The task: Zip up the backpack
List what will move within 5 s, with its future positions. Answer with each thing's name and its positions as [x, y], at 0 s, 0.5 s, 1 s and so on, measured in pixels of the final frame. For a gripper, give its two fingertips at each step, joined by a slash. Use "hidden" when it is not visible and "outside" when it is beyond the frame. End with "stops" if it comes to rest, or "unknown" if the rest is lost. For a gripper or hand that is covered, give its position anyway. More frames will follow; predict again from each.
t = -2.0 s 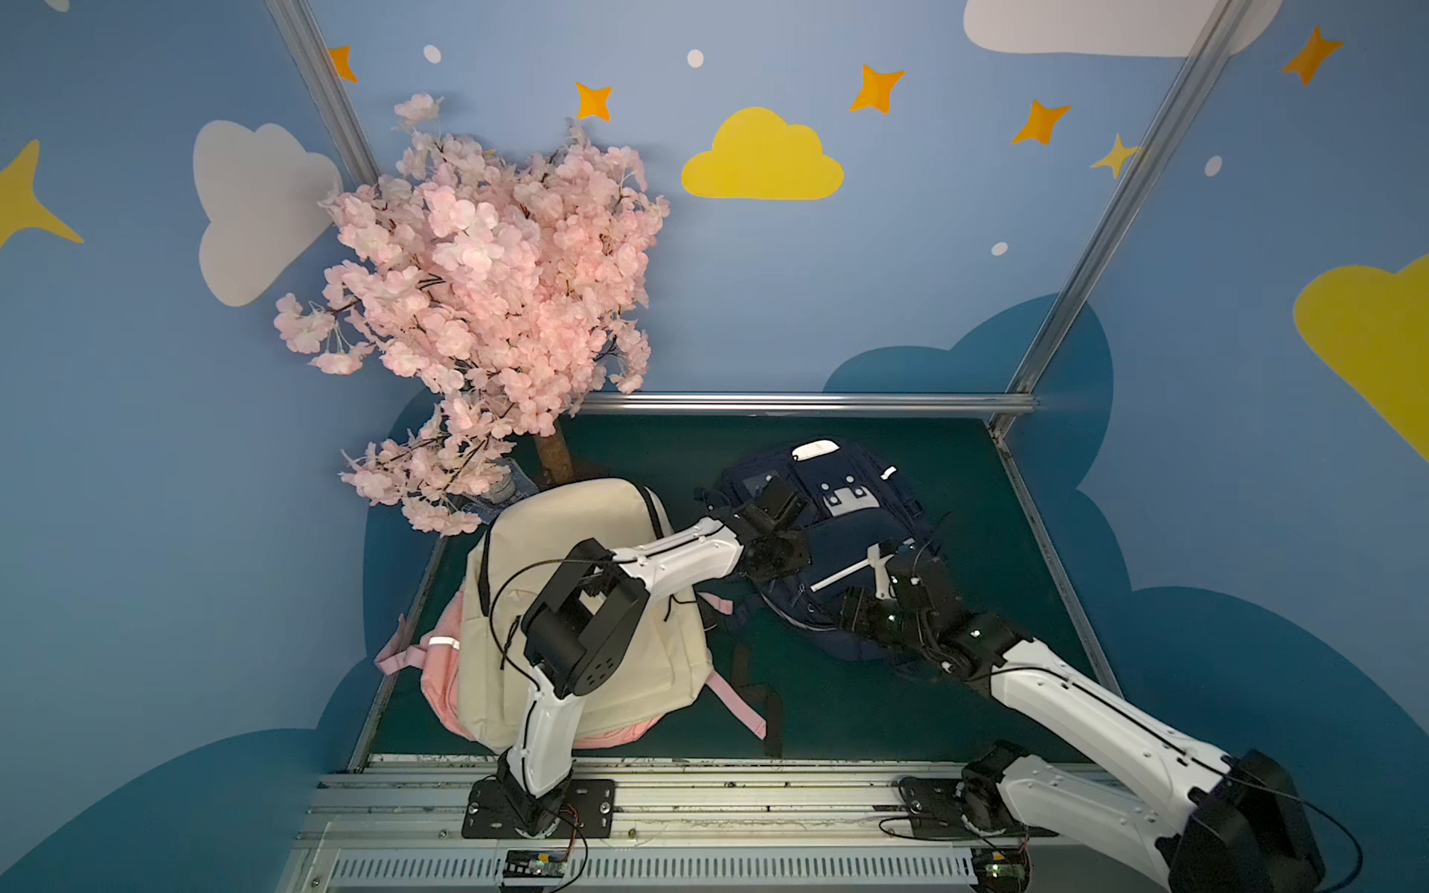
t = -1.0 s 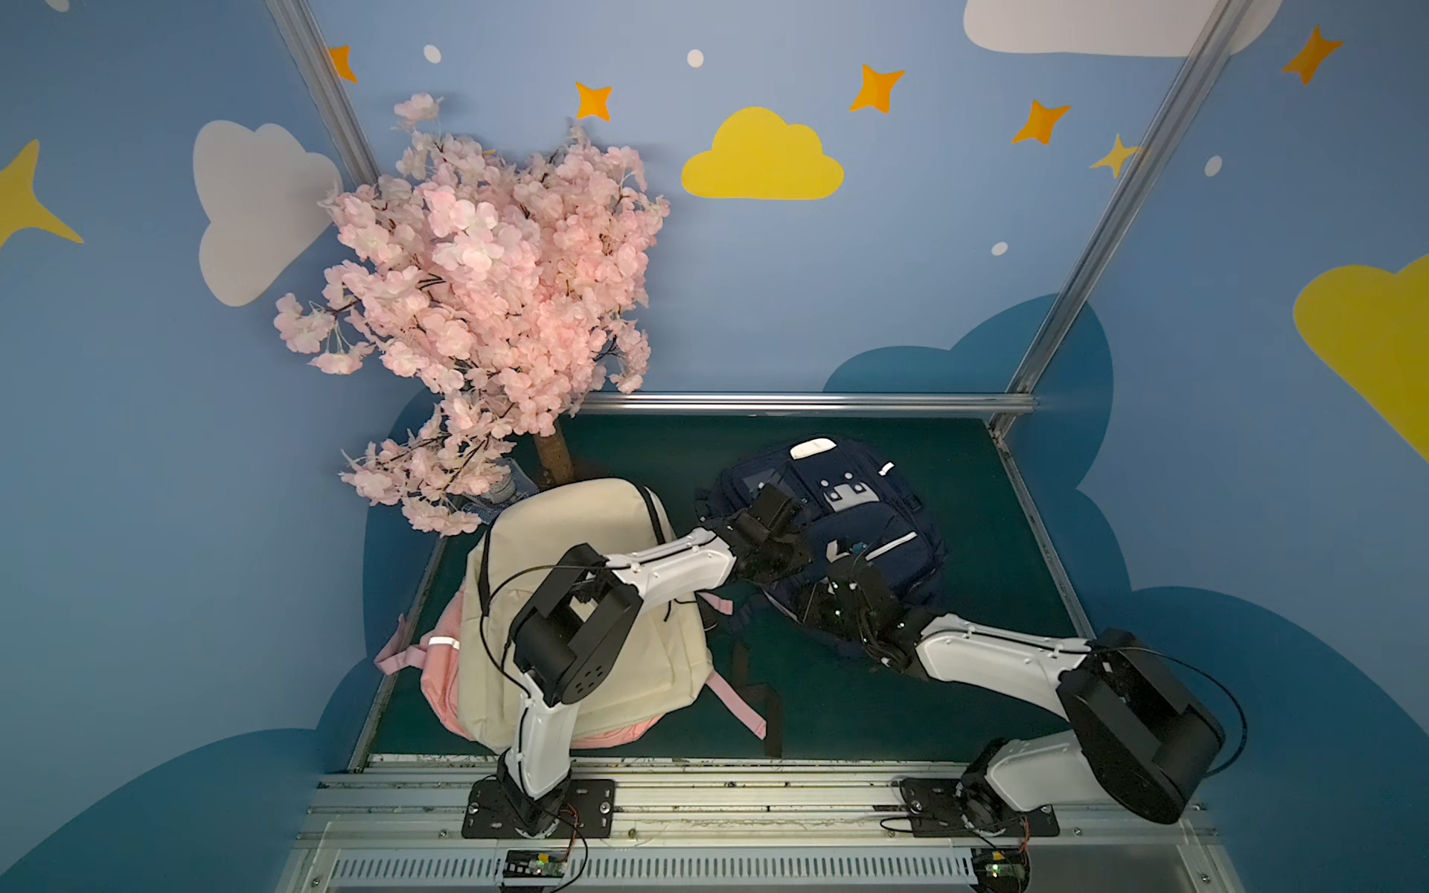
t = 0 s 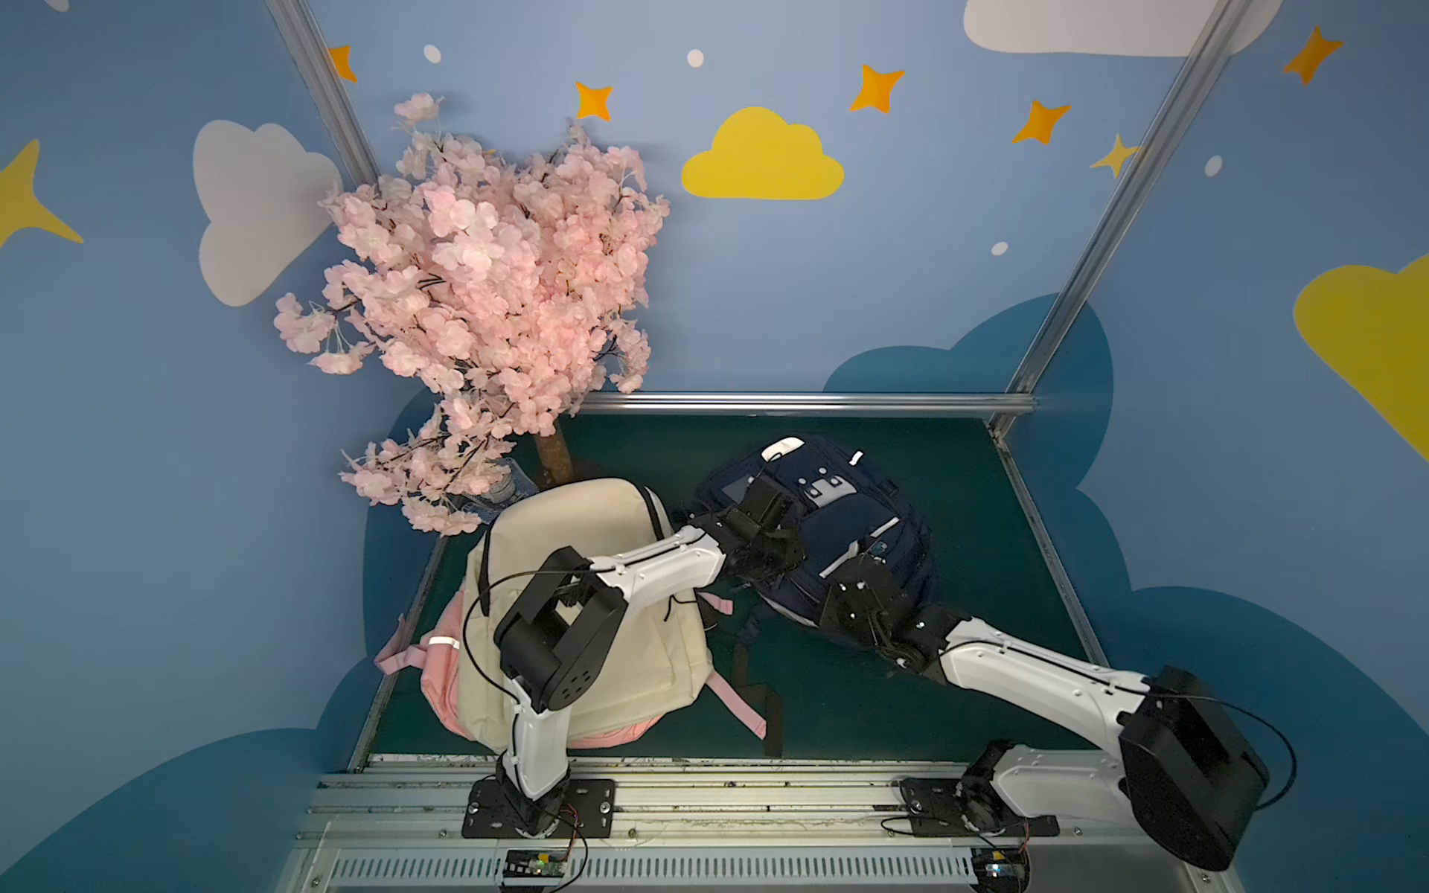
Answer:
navy blue backpack: [817, 536] [840, 545] [842, 553] [837, 556] [839, 559] [838, 563] [834, 567] [831, 571] [831, 563] stops
robot's left gripper: [800, 551]/[801, 550] [815, 553]/[816, 552] [764, 567]/[791, 557] [791, 577]/[796, 575] [787, 574]/[790, 573] [773, 581]/[789, 575] [773, 600]/[785, 595] [773, 594]/[774, 593] [758, 575]/[769, 570] [747, 594]/[777, 582] [765, 590]/[776, 584]
robot's right gripper: [827, 599]/[828, 599] [852, 611]/[852, 611] [802, 608]/[803, 608] [792, 611]/[793, 611] [825, 616]/[826, 616] [824, 616]/[825, 616] [802, 625]/[803, 625] [838, 625]/[839, 625] [848, 625]/[849, 625] [815, 622]/[816, 622] [802, 624]/[802, 624]

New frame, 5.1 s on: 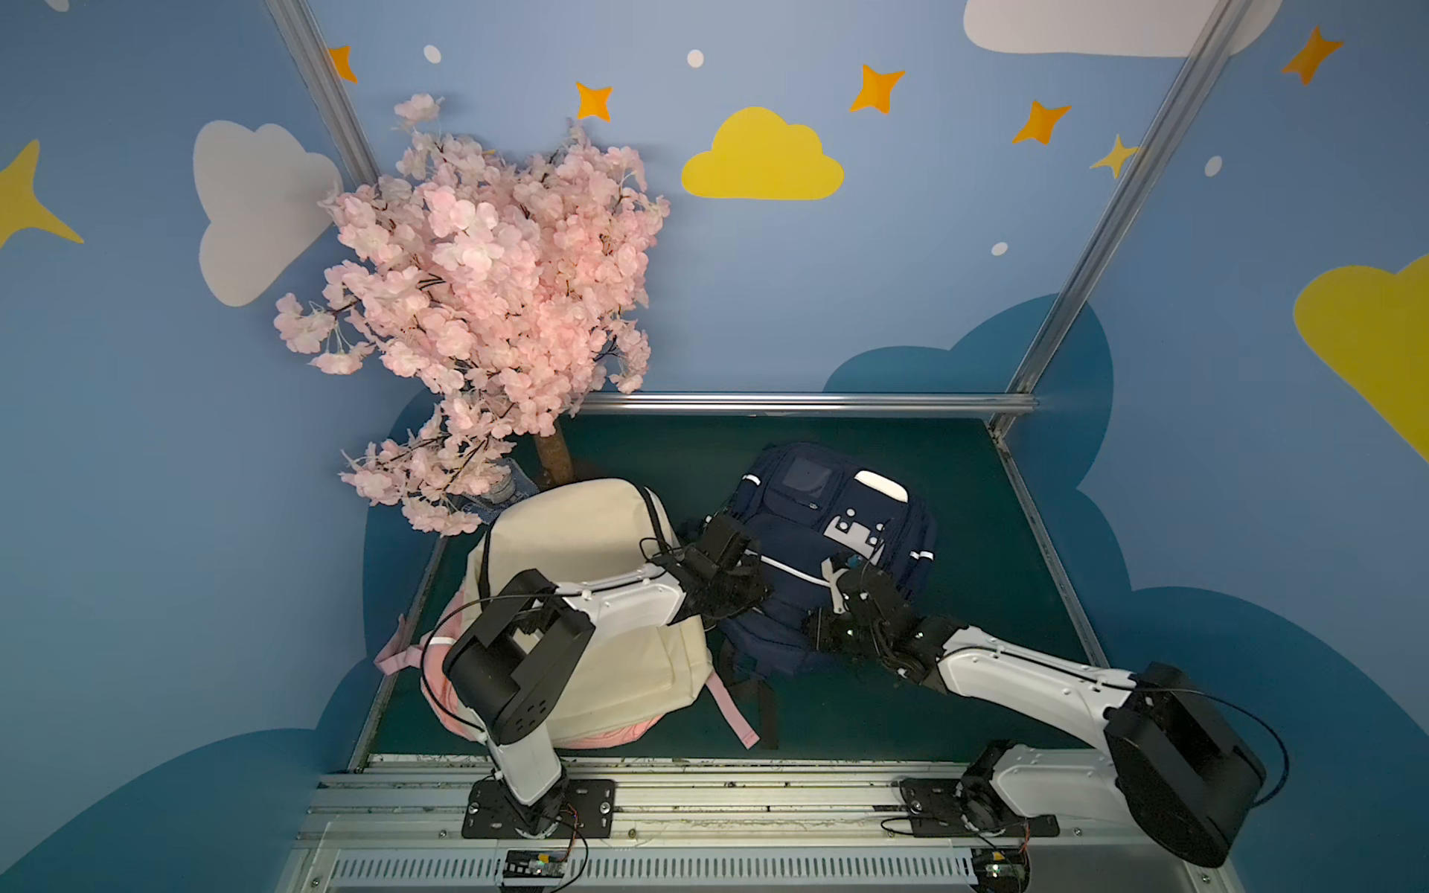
navy blue backpack: [822, 556] [819, 556] [815, 554] [813, 553] [813, 553] [813, 552] [816, 551] [820, 551] [825, 551] [832, 553] [858, 557]
robot's left gripper: [765, 589]/[771, 586] [763, 579]/[763, 578] [765, 597]/[784, 588] [783, 600]/[788, 598] [795, 597]/[796, 597] [801, 594]/[802, 594] [806, 595]/[807, 595] [826, 607]/[844, 602] [744, 519]/[780, 512] [747, 569]/[776, 565] [830, 619]/[864, 620]
robot's right gripper: [802, 624]/[803, 624] [840, 624]/[841, 624] [825, 628]/[826, 628] [819, 629]/[819, 629] [857, 613]/[858, 613] [862, 601]/[863, 602] [866, 603]/[869, 604] [880, 601]/[908, 616] [863, 624]/[889, 643] [848, 626]/[870, 645] [928, 583]/[963, 607]

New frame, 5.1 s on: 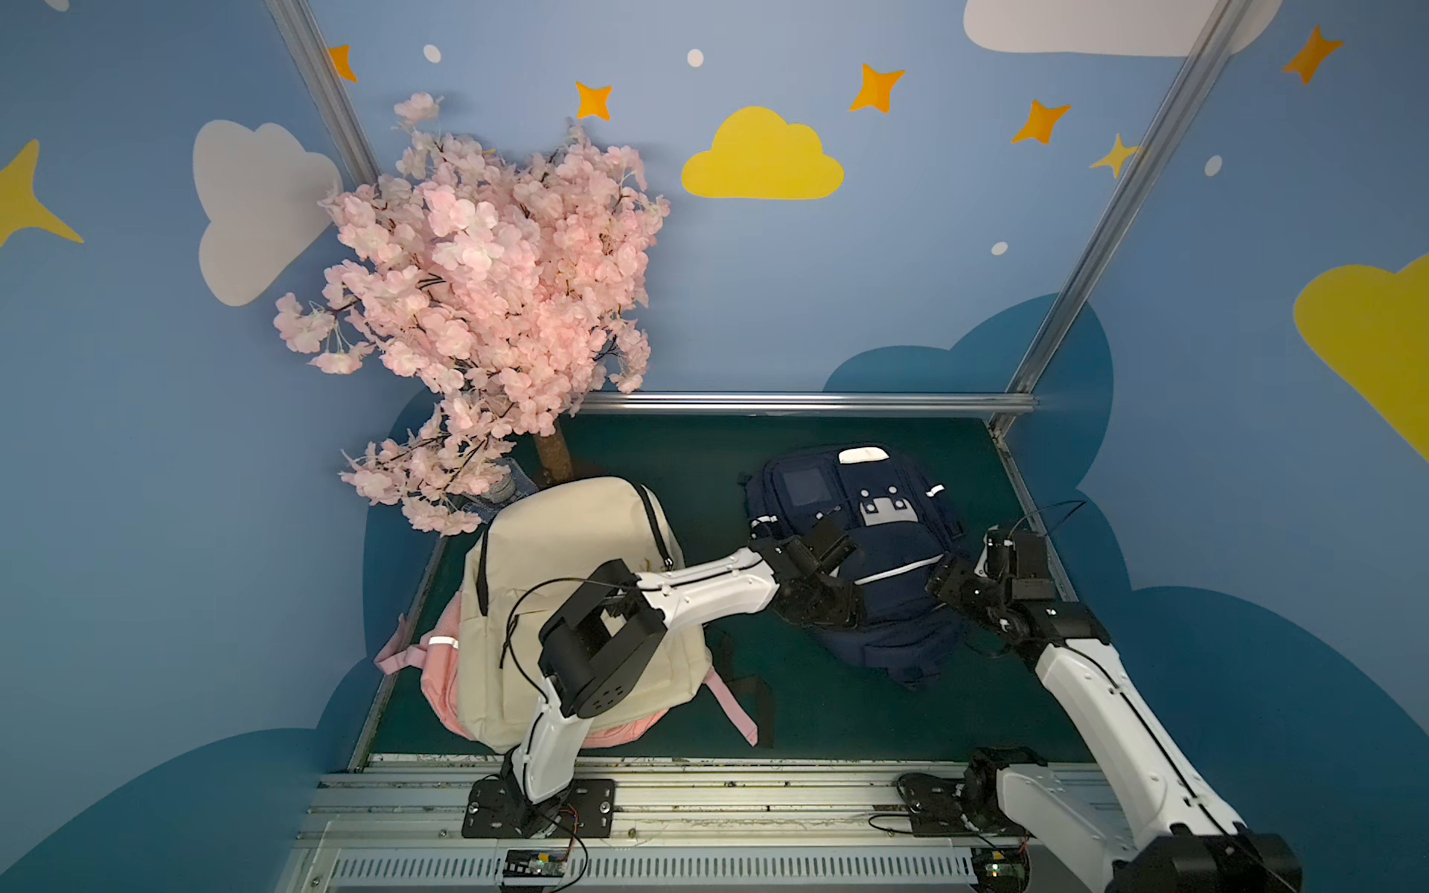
robot's left gripper: [826, 613]/[863, 615] [751, 525]/[785, 517] [760, 542]/[778, 539] [818, 628]/[823, 628] [782, 532]/[803, 526] [765, 520]/[788, 511] [780, 511]/[785, 509] [789, 527]/[790, 526] [793, 530]/[793, 530] [791, 533]/[792, 533] [785, 516]/[785, 516]
robot's right gripper: [930, 571]/[967, 594] [869, 617]/[899, 632] [857, 621]/[884, 638] [910, 579]/[942, 603] [893, 587]/[925, 607] [837, 609]/[866, 620] [824, 613]/[847, 621] [827, 591]/[845, 599] [838, 610]/[852, 616] [835, 606]/[837, 607] [857, 627]/[858, 627]

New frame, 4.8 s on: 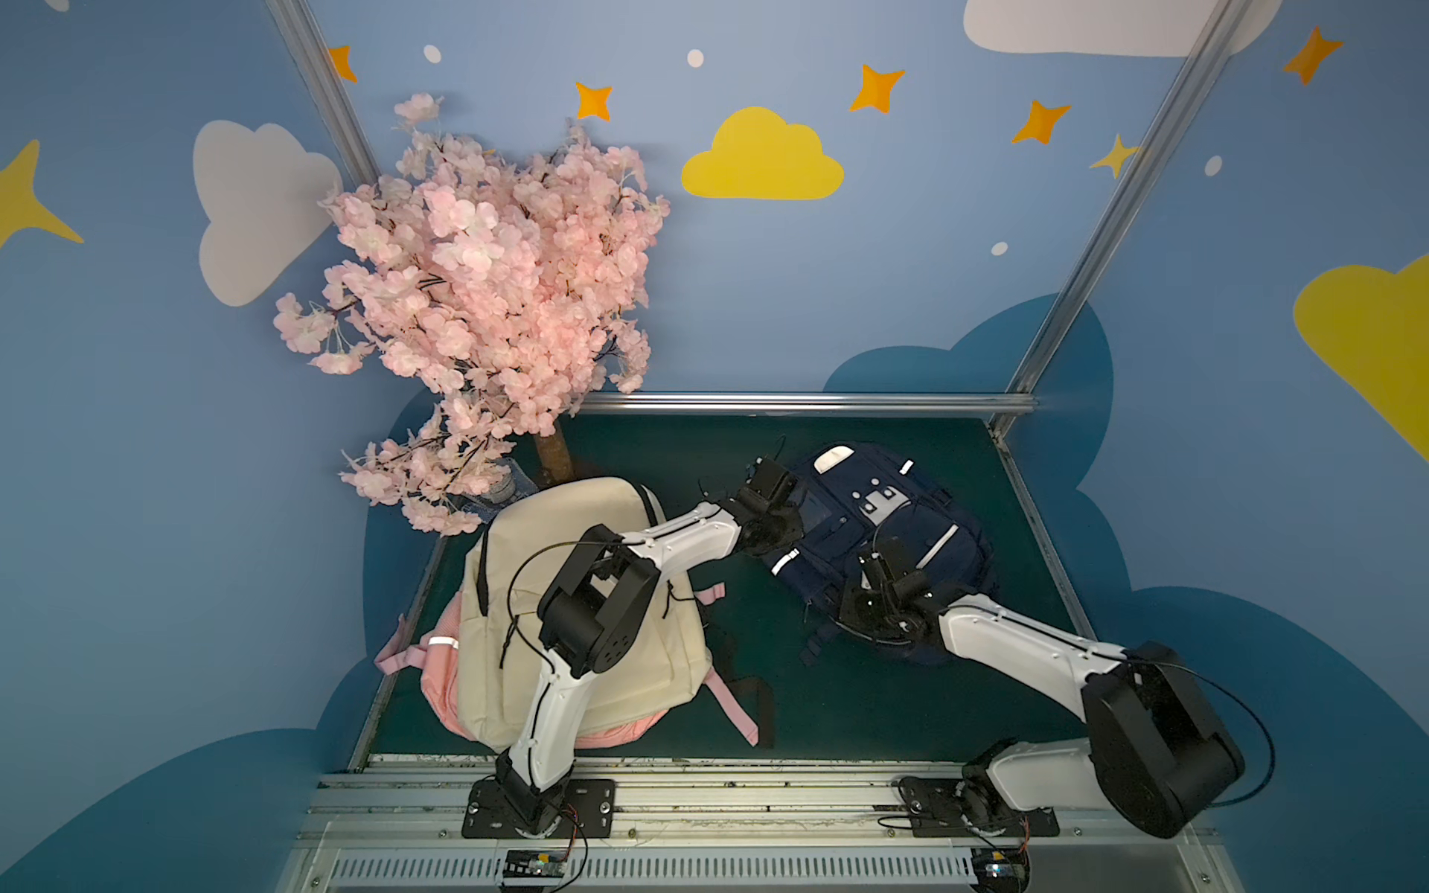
navy blue backpack: [880, 549] [869, 545] [866, 554] [862, 560] [858, 561] [849, 554] [841, 554] stops
robot's left gripper: [788, 528]/[788, 528] [782, 514]/[783, 514] [776, 560]/[804, 552] [790, 567]/[810, 558] [798, 552]/[798, 552] [789, 537]/[796, 534] [765, 575]/[789, 563] [790, 575]/[798, 570] [792, 561]/[797, 559] [785, 541]/[791, 538] [761, 574]/[790, 562]
robot's right gripper: [844, 605]/[845, 605] [867, 629]/[867, 629] [833, 601]/[834, 601] [814, 610]/[814, 610] [834, 610]/[835, 610] [850, 614]/[851, 614] [818, 611]/[818, 611] [806, 612]/[807, 612] [836, 606]/[836, 606] [850, 605]/[851, 606] [797, 601]/[797, 602]

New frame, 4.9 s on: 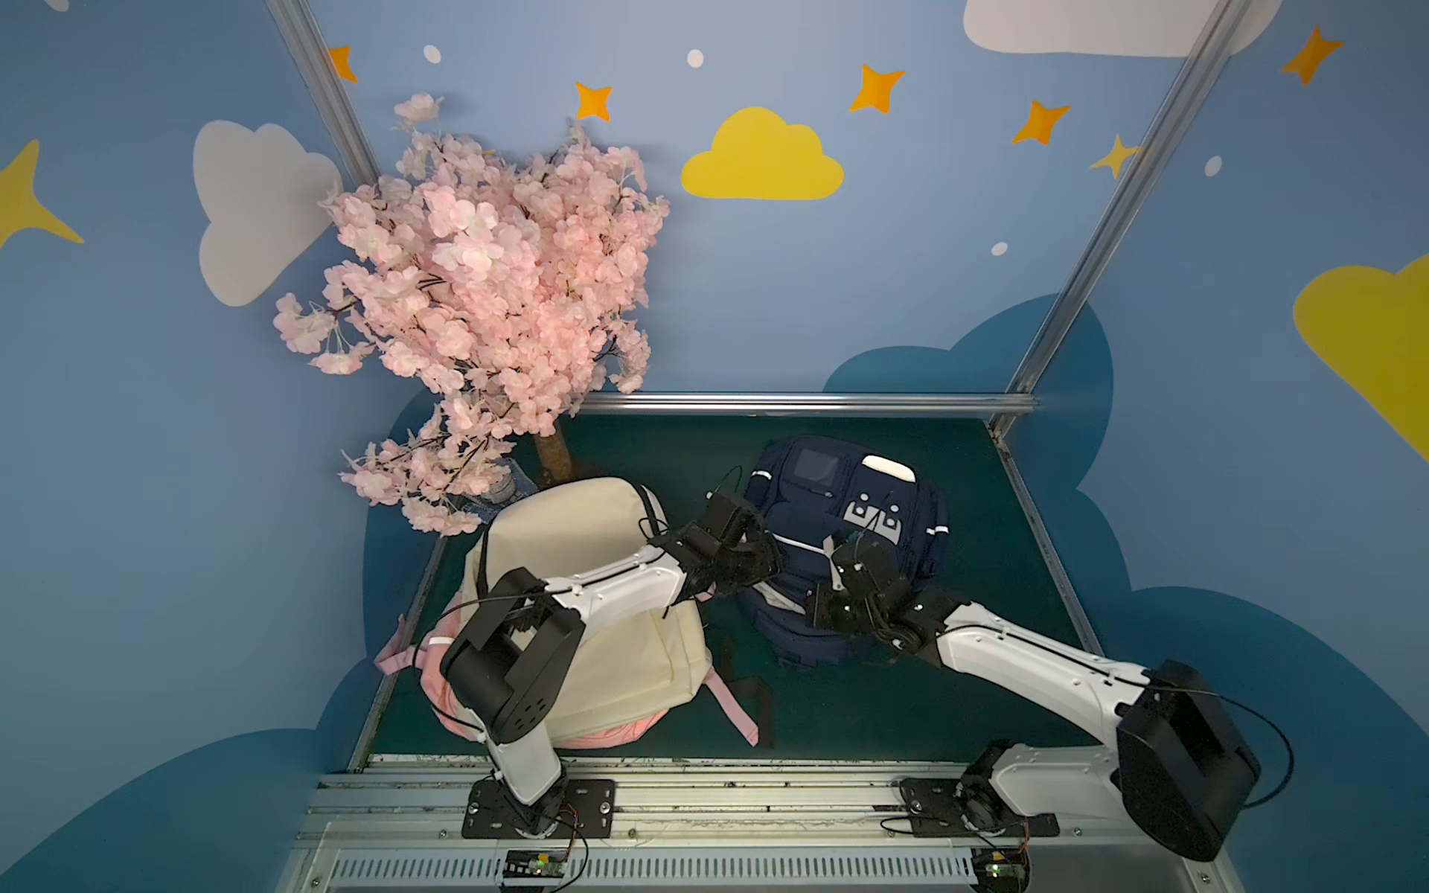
robot's left gripper: [760, 570]/[788, 557] [772, 583]/[790, 575] [779, 566]/[780, 566] [766, 559]/[778, 553] [790, 588]/[814, 580] [796, 587]/[808, 582] [796, 581]/[801, 579] [779, 572]/[782, 571] stops
robot's right gripper: [805, 602]/[806, 602] [787, 605]/[788, 605] [820, 607]/[820, 607] [841, 605]/[842, 606] [812, 607]/[813, 607] [806, 607]/[807, 607] [816, 601]/[816, 601] [834, 606]/[835, 606] [853, 599]/[853, 599] [892, 591]/[893, 591] [902, 581]/[918, 590]

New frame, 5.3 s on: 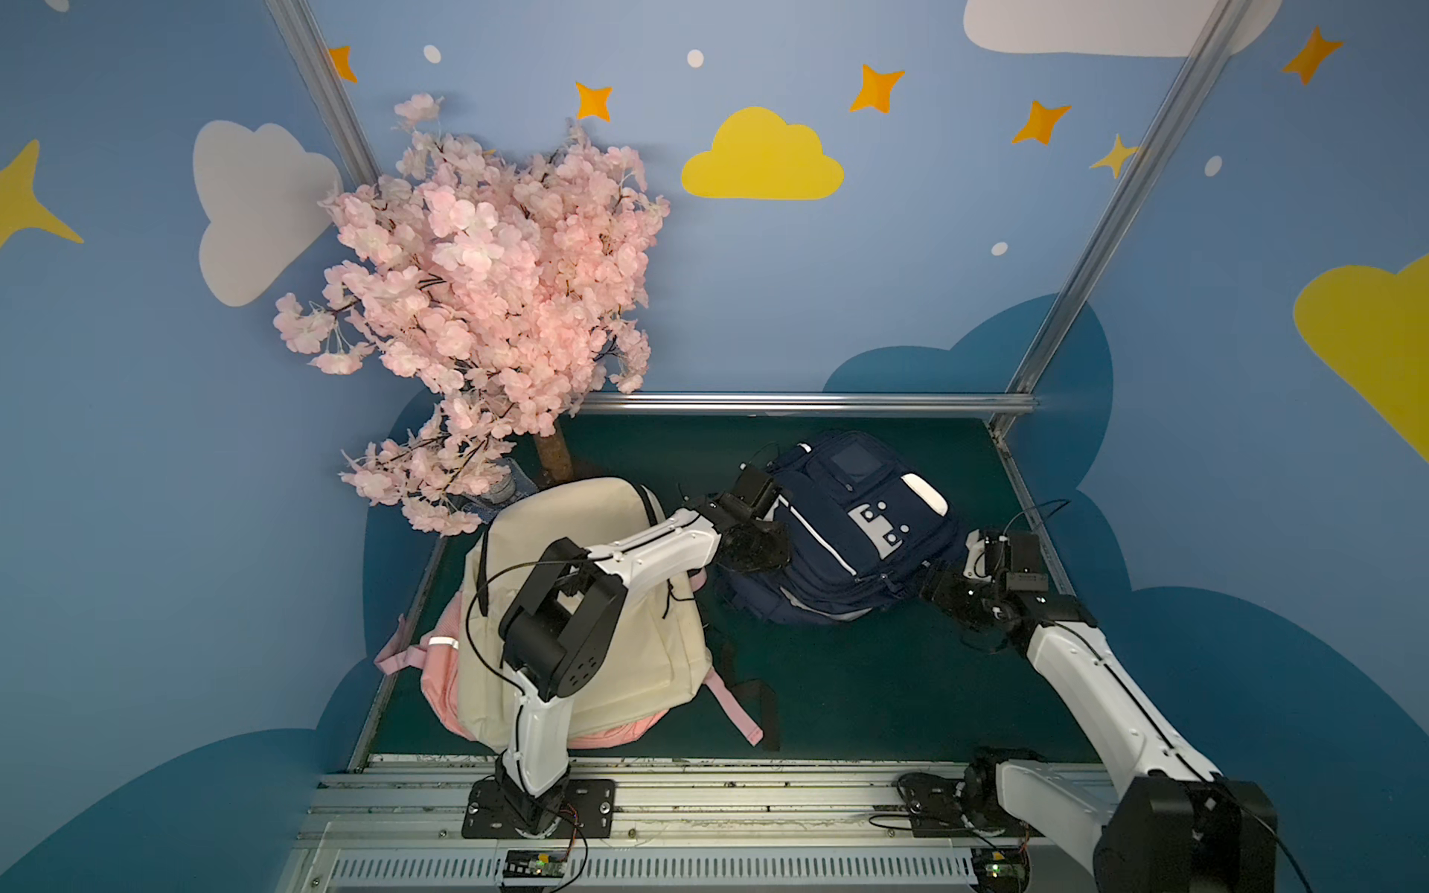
robot's left gripper: [786, 557]/[790, 557] [773, 541]/[797, 542] [776, 571]/[819, 580] [783, 589]/[811, 595] [760, 585]/[793, 582] [785, 570]/[793, 568] [774, 551]/[791, 545] [741, 555]/[787, 555] [805, 597]/[837, 616] [811, 580]/[837, 599] [830, 565]/[849, 579]
robot's right gripper: [917, 579]/[947, 597] [917, 552]/[932, 569] [909, 551]/[909, 551] [906, 566]/[913, 571] [920, 573]/[949, 593] [904, 567]/[923, 582] [908, 575]/[909, 575] [914, 564]/[915, 564] [916, 548]/[916, 548] stops

